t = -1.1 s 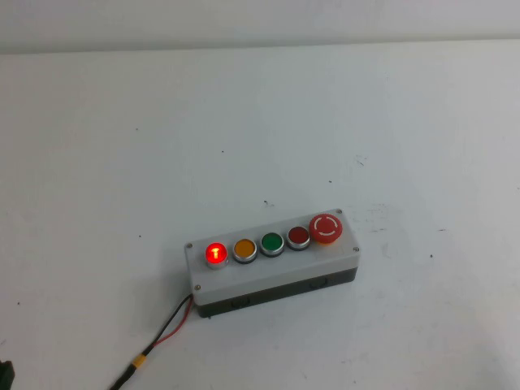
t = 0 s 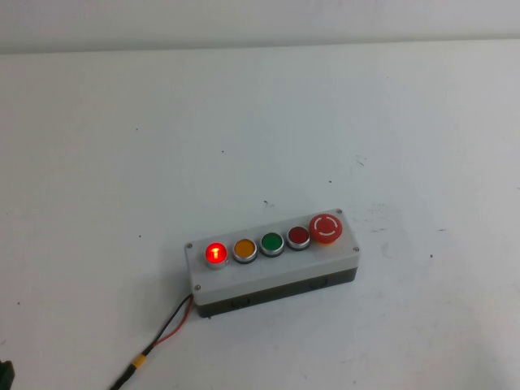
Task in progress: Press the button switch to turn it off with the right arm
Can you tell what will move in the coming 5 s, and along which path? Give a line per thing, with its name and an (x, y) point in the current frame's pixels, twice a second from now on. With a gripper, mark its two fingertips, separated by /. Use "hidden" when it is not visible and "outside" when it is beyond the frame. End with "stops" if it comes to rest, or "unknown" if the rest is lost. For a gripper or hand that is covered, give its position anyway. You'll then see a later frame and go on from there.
robot's right gripper: outside outside outside (463, 255)/(463, 255) (249, 258)/(249, 258) (210, 248)/(210, 248) (215, 249)/(215, 249) (215, 254)/(215, 254) (218, 214)/(218, 214) (332, 195)/(332, 195) (487, 323)/(487, 323)

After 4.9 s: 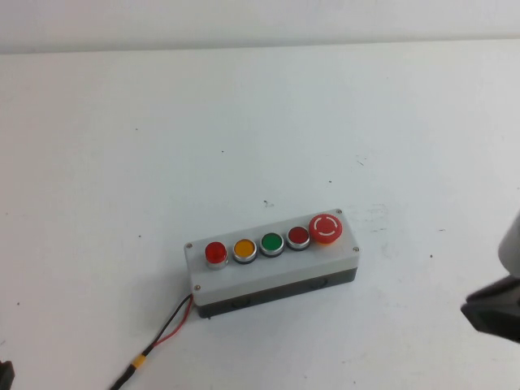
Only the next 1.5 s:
robot's right gripper: (476, 310)/(476, 310) (514, 278)/(514, 278) outside outside

